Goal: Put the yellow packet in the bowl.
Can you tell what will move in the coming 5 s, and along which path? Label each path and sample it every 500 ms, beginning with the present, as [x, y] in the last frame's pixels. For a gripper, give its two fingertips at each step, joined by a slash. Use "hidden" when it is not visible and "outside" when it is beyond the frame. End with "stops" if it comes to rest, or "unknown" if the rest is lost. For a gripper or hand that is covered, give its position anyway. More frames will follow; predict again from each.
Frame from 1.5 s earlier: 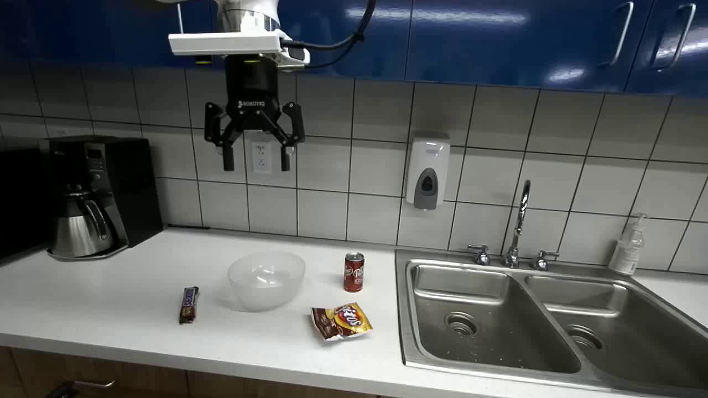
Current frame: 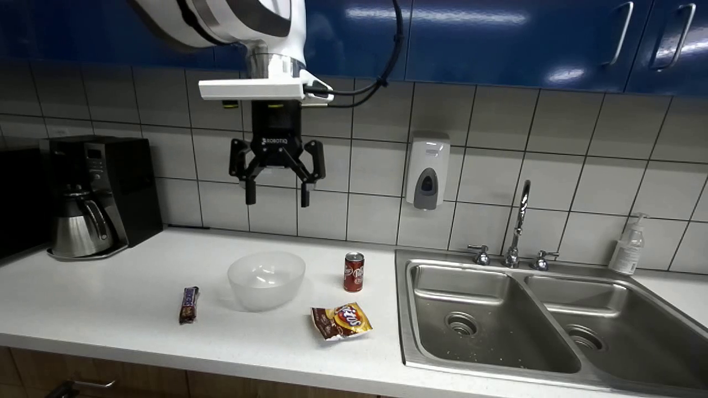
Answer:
gripper: [305, 207]/[254, 205] [323, 237]/[275, 235] [334, 259]/[290, 257] [344, 286]/[303, 283] [353, 301]/[316, 296] [352, 318]/[319, 313] [350, 321]/[319, 317] [352, 318]/[322, 314] [354, 318]/[323, 313] [353, 321]/[332, 317] [346, 321]/[343, 321]

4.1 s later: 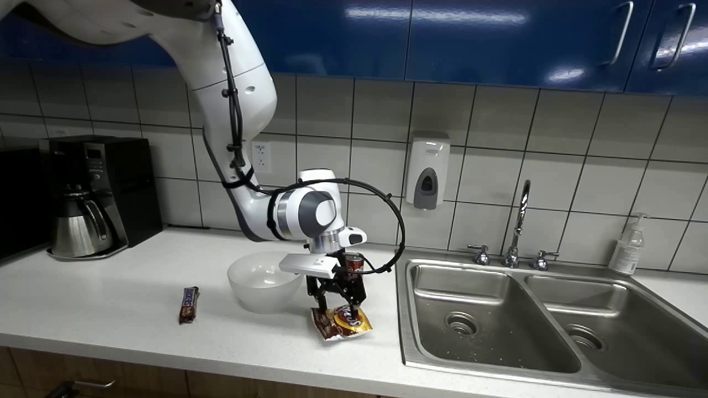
yellow Fritos chip packet: [341, 323] [344, 323] [347, 323] [351, 312] [344, 286] [332, 262] [306, 250] [278, 253] [262, 265] [257, 280] [253, 290]
gripper: [355, 318]/[324, 313] [352, 322]/[335, 319] [345, 321]/[345, 321] [349, 311]/[349, 311] [355, 275]/[354, 275] [337, 255]/[337, 255] [308, 244]/[307, 244] [277, 246]/[277, 246] [263, 266]/[262, 266] [261, 287]/[257, 286] [273, 285]/[252, 282]

